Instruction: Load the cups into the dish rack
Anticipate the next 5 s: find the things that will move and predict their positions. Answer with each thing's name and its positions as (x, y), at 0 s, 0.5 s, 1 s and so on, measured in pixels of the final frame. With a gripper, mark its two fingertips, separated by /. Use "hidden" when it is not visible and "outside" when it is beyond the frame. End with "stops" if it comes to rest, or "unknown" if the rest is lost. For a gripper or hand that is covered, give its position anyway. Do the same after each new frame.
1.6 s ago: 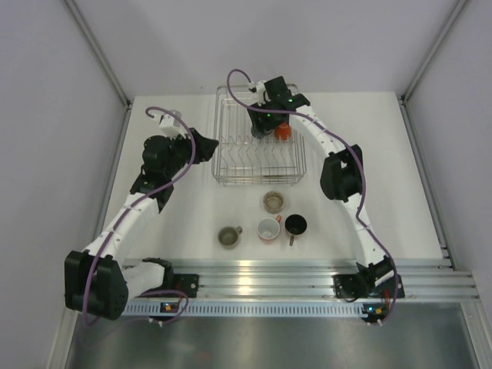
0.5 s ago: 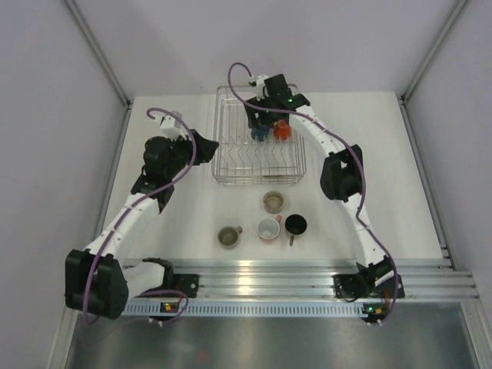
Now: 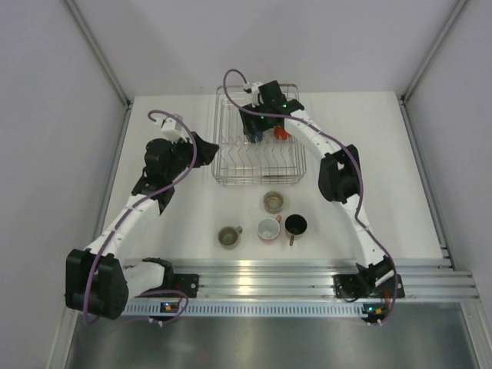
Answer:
pink mug: (269, 229) (269, 229) (269, 229) (269, 229) (269, 229) (268, 229) (265, 224) (262, 215) (271, 184) (289, 166) (290, 157)
robot's left gripper: (206, 147)/(217, 146) (205, 147)/(217, 146) (205, 146)/(217, 145) (208, 159)/(219, 159) (250, 203)/(262, 209) (253, 215)/(266, 222) (261, 220)/(261, 220) (253, 209)/(254, 210) (260, 181)/(261, 182) (287, 159)/(287, 159) (284, 150)/(284, 150)
robot's right gripper: (244, 135)/(260, 127) (245, 134)/(261, 126) (242, 109)/(260, 101) (271, 110)/(295, 101) (320, 138)/(346, 135) (333, 148)/(359, 146) (333, 151)/(358, 150) (332, 152)/(360, 152) (322, 158)/(346, 154) (310, 158)/(324, 147) (314, 159)/(326, 142)

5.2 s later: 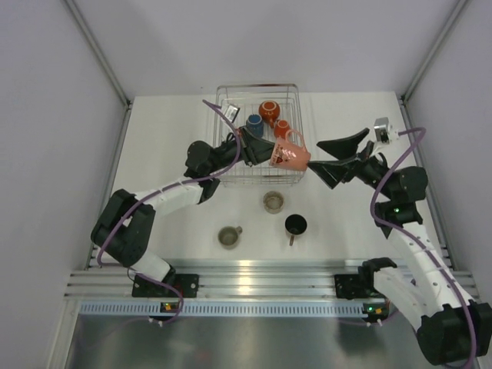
pink mug: (290, 154) (290, 153) (290, 152) (289, 151) (294, 129) (283, 99) (273, 106) (272, 120) (272, 124) (270, 126) (270, 128)
robot's left gripper: (285, 147)/(285, 148) (285, 146)/(285, 146) (285, 146)/(285, 146) (285, 145)/(285, 146) (257, 137)/(261, 139) (227, 139)/(239, 139) (212, 140)/(225, 139) stops
robot's right gripper: (308, 161)/(318, 142) (284, 168)/(290, 149) (285, 159)/(289, 147) (283, 159)/(289, 148) (293, 139)/(303, 130) (279, 95)/(292, 90) (267, 117)/(280, 113) (267, 126)/(280, 122) (266, 127)/(278, 122) (266, 129)/(278, 123) (264, 135)/(275, 128)

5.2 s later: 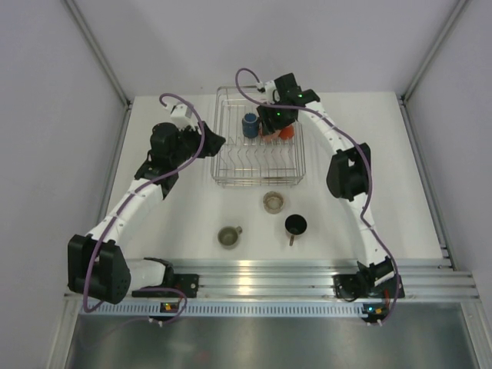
brown striped mug with black interior: (295, 226) (295, 226) (295, 226) (295, 226) (295, 226) (295, 226) (295, 226) (295, 226) (296, 226) (303, 214) (310, 179)
robot's left gripper: (211, 139)/(224, 139) (211, 139)/(224, 139) (211, 140)/(224, 140) (211, 142)/(224, 142) (210, 140)/(223, 140) (210, 144)/(222, 144) (210, 149)/(222, 149) (210, 152)/(222, 153) (210, 152)/(222, 153) (208, 154)/(220, 155) (207, 149)/(220, 149)
robot's right gripper: (264, 135)/(276, 128) (262, 137)/(276, 128) (259, 137)/(274, 128) (258, 137)/(273, 127) (262, 121)/(279, 111) (282, 118)/(306, 107) (299, 194)/(322, 186) (296, 217)/(316, 212) (301, 219)/(308, 217) (309, 219)/(310, 219) (339, 159)/(341, 159)

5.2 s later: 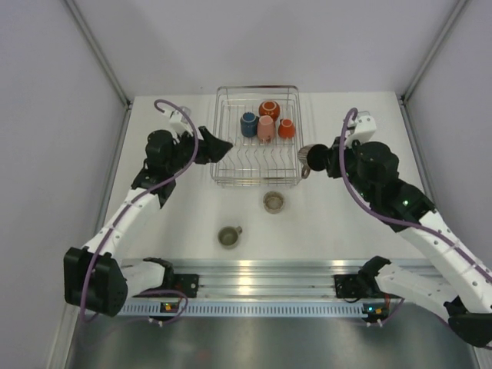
brown striped mug with black interior: (314, 158) (271, 148) (268, 146) (267, 145) (268, 140) (268, 138) (265, 138) (251, 125) (232, 105) (227, 107) (229, 117)
robot's left gripper: (216, 144)/(231, 144) (239, 134)/(241, 131) (256, 136)/(254, 133) (268, 137)/(264, 132) (270, 131)/(267, 127) (270, 126)/(266, 121) (271, 134)/(267, 129) (252, 121)/(249, 116) (224, 87)/(231, 83) (216, 95)/(231, 93) (216, 106)/(232, 105)
robot's right gripper: (323, 150)/(325, 150) (280, 139)/(281, 138) (274, 135)/(275, 134) (275, 135)/(276, 134) (276, 132)/(277, 131) (276, 130)/(277, 129) (271, 137)/(278, 134) (274, 140)/(282, 136) (291, 139)/(300, 135) (297, 144)/(305, 141) (299, 150)/(307, 148)

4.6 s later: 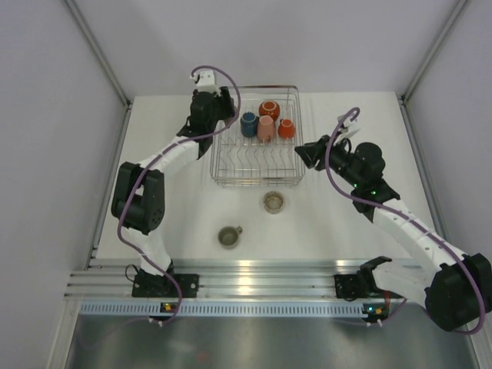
brown striped mug with black interior: (227, 114) (229, 119) (232, 122) stops
robot's left gripper: (216, 101)/(231, 100) (218, 106)/(233, 105) (222, 112)/(237, 112) (223, 112)/(237, 112) (223, 112)/(237, 113) (222, 112)/(240, 113) (219, 110)/(238, 110) (219, 90)/(242, 91) (237, 141)/(257, 147) (254, 184)/(271, 190) (255, 199)/(273, 204)
robot's right gripper: (297, 146)/(305, 144) (300, 151)/(308, 148) (304, 151)/(312, 149) (304, 153)/(312, 151) (304, 154)/(312, 152) (304, 154)/(312, 152) (304, 153)/(312, 152) (307, 156)/(315, 154) (312, 171)/(319, 169) (314, 180)/(322, 178) (314, 183)/(322, 181)

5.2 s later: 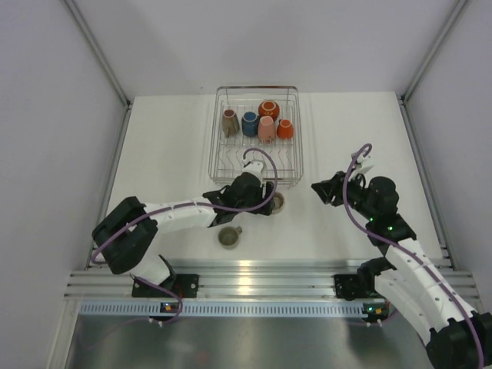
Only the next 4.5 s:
speckled beige cup: (274, 202) (274, 203) (276, 205) (282, 188) (287, 152) (289, 150) (292, 152) (296, 153) stops
robot's left gripper: (256, 200)/(274, 205) (261, 203)/(271, 204) (265, 204)/(266, 205) (276, 179)/(277, 180) (284, 152)/(284, 152) (288, 150)/(287, 150) (292, 153)/(292, 152) (296, 154)/(296, 153) stops
robot's right gripper: (314, 183)/(322, 181) (314, 185)/(322, 183) (315, 186)/(323, 184) (310, 182)/(319, 179) (303, 164)/(312, 153) (299, 158)/(309, 143) (296, 155)/(306, 140) (292, 156)/(301, 142) (289, 159)/(297, 146) (289, 159)/(297, 146)

